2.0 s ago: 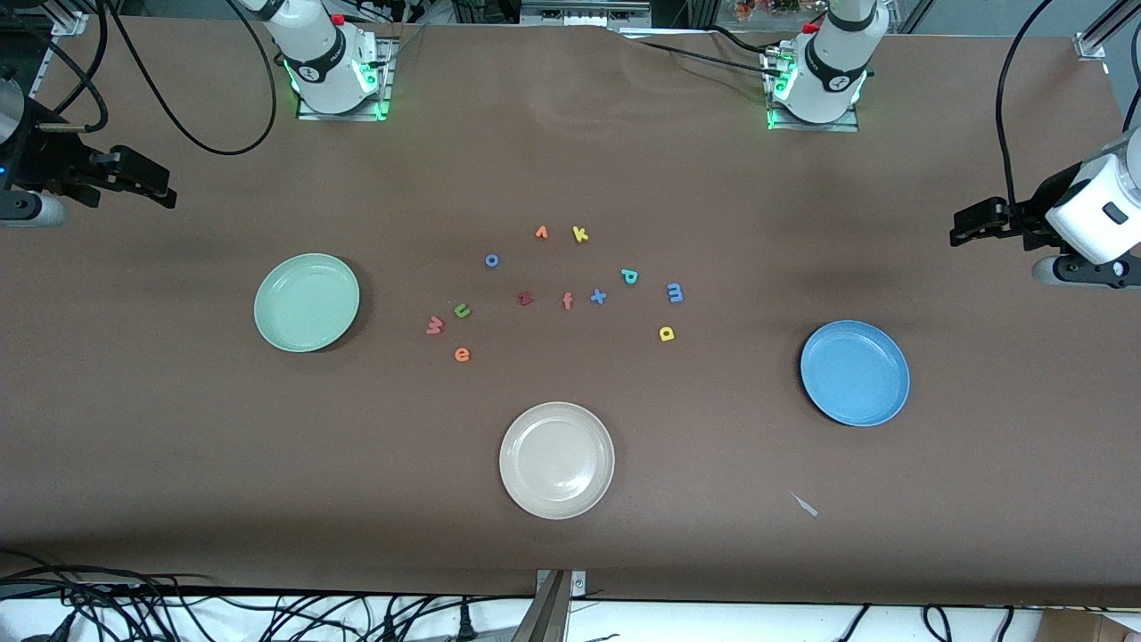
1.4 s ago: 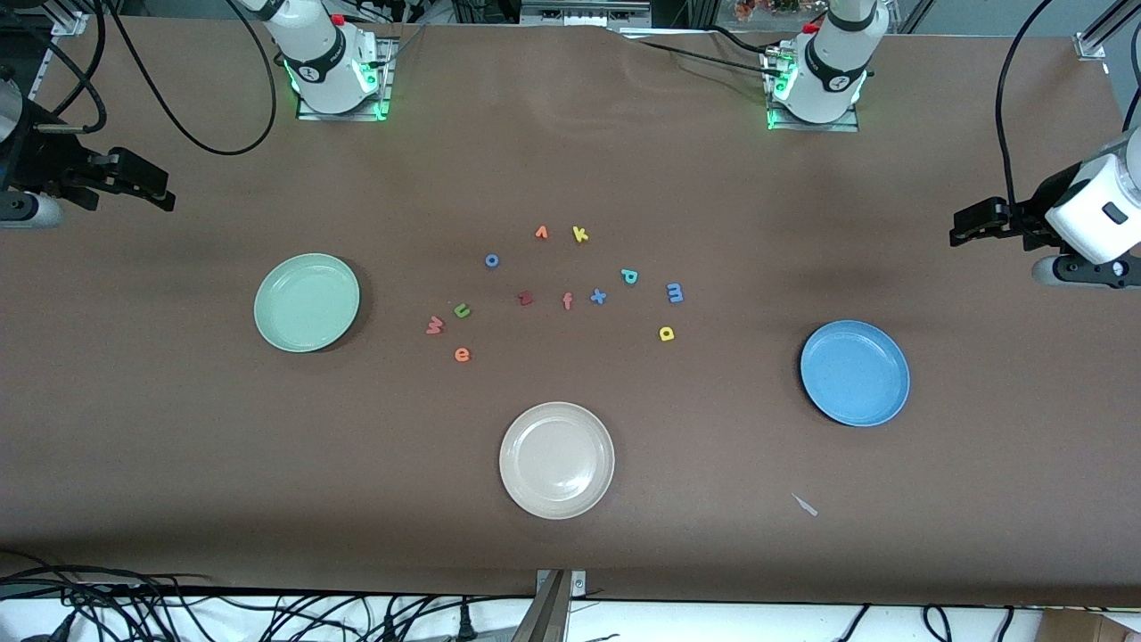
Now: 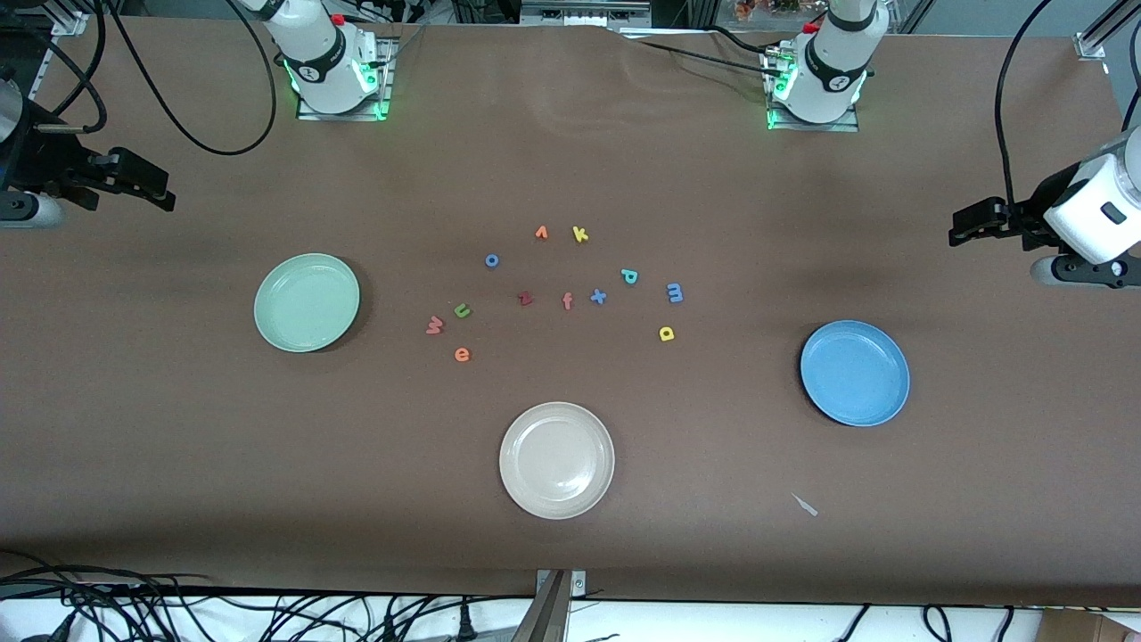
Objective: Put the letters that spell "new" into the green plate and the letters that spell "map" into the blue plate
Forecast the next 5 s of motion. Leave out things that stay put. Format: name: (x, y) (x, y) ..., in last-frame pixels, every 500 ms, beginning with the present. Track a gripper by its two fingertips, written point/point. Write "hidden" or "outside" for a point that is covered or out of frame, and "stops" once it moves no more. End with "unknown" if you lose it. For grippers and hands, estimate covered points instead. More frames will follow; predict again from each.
robot's left gripper: (953, 238)/(1020, 243) (952, 238)/(1020, 243) (952, 238)/(1020, 243) (952, 238)/(1020, 243) (952, 238)/(1019, 243) (952, 238)/(1019, 243) (950, 238)/(1018, 243) (948, 238)/(1016, 243) (867, 238)/(933, 242) (747, 265)/(806, 263) (672, 274)/(722, 268)
robot's right gripper: (100, 204)/(170, 205) (100, 204)/(170, 205) (100, 204)/(170, 205) (100, 204)/(170, 204) (101, 204)/(171, 205) (108, 210)/(178, 209) (112, 211)/(183, 209) (127, 213)/(197, 212) (233, 252)/(295, 250) (356, 293)/(405, 311) (433, 303)/(464, 328)

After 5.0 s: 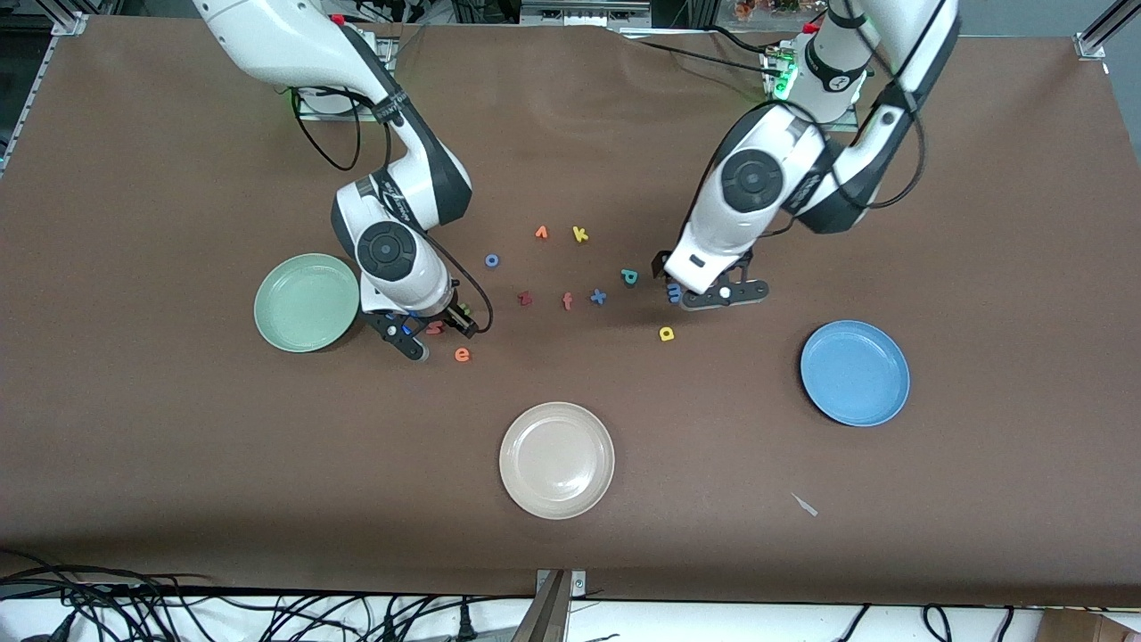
green letter n: (462, 310) hidden hidden hidden hidden hidden hidden hidden (317, 296) stops
blue letter m: (674, 292) hidden hidden hidden hidden hidden hidden hidden (836, 366) stops
robot's left gripper: (669, 276)/(718, 270) (647, 291)/(692, 285) (650, 293)/(688, 288) (659, 293)/(675, 291) (679, 294)/(692, 293) (762, 316)/(777, 318) (853, 342)/(867, 347) (838, 357)/(876, 372) (760, 345)/(810, 354) (671, 333)/(717, 330) (639, 328)/(683, 318)
robot's right gripper: (435, 304)/(465, 328) (455, 308)/(478, 330) (452, 303)/(472, 323) (459, 310)/(467, 318) (392, 306)/(403, 314) (309, 299)/(320, 306) (303, 288)/(336, 308) (356, 308)/(398, 326) (412, 317)/(444, 330) (427, 326)/(442, 332) (414, 327)/(426, 332)

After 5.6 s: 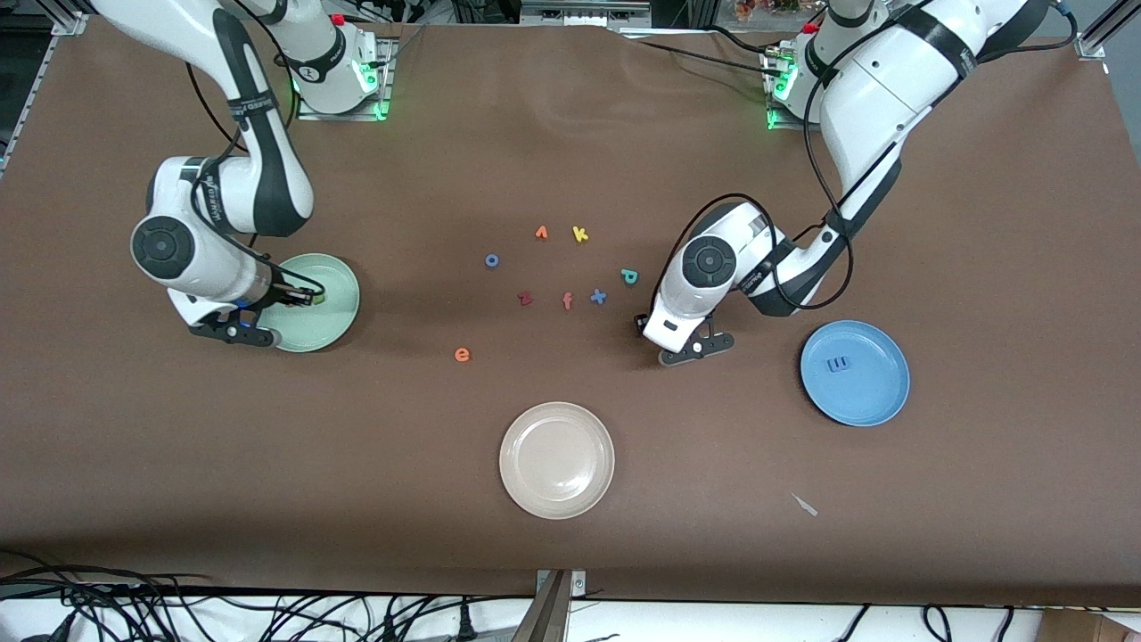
robot's left gripper: (647, 332)/(681, 323) (656, 332)/(674, 327) (665, 336)/(678, 333) (742, 345)/(757, 344) (838, 354)/(852, 358) (807, 349)/(849, 360) (706, 322)/(755, 325) (637, 287)/(682, 285) (609, 268)/(653, 264) (611, 271)/(651, 268) (617, 272)/(641, 270)
robot's right gripper: (286, 299)/(300, 302) (272, 291)/(293, 294) (286, 308)/(336, 312) (382, 330)/(432, 327) (427, 345)/(470, 340) (441, 352)/(479, 348) (451, 353)/(479, 349) (456, 358)/(471, 356) (450, 362)/(464, 360) (351, 343)/(366, 341) (294, 304)/(308, 302)

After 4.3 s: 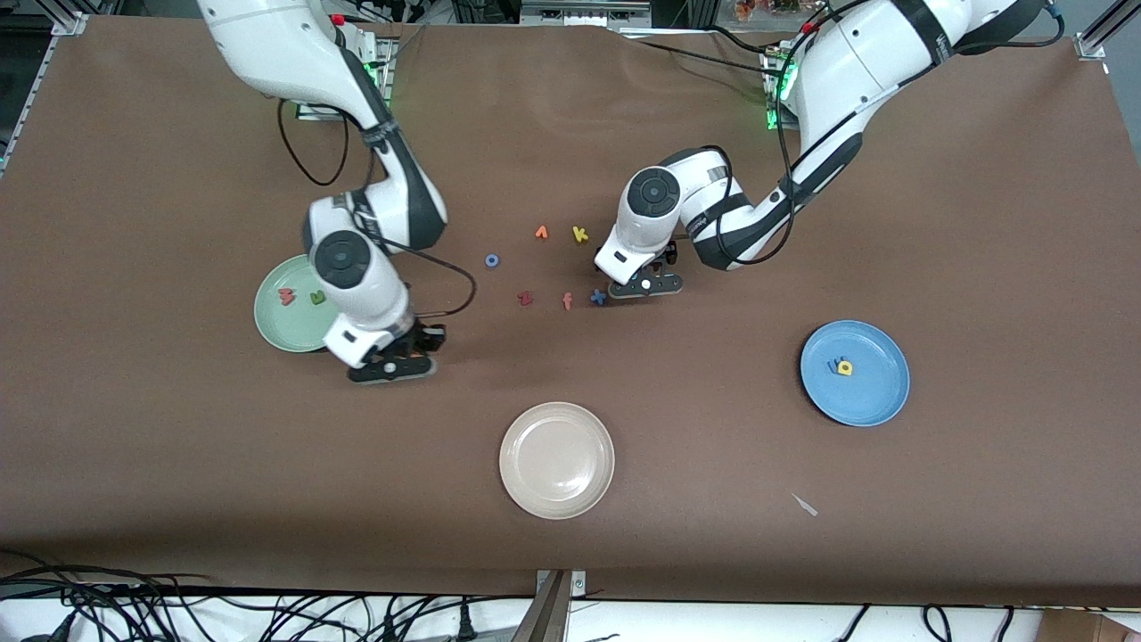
robot's left gripper: (610, 270)/(652, 266) (615, 271)/(646, 268) (619, 273)/(636, 272) (625, 283)/(640, 281) (696, 320)/(712, 320) (784, 347)/(801, 350) (848, 351)/(875, 360) (852, 348)/(905, 362) (884, 305)/(944, 315) (940, 270)/(1004, 270) (976, 245)/(1044, 239)
robot's right gripper: (408, 357)/(423, 356) (295, 315)/(310, 313) (290, 306)/(306, 305) (260, 309)/(311, 303) (201, 277)/(262, 269) (149, 232)/(215, 223) (153, 236)/(219, 234) (106, 221)/(176, 218) (103, 221)/(173, 217) (99, 215)/(170, 210) (93, 218)/(162, 214)

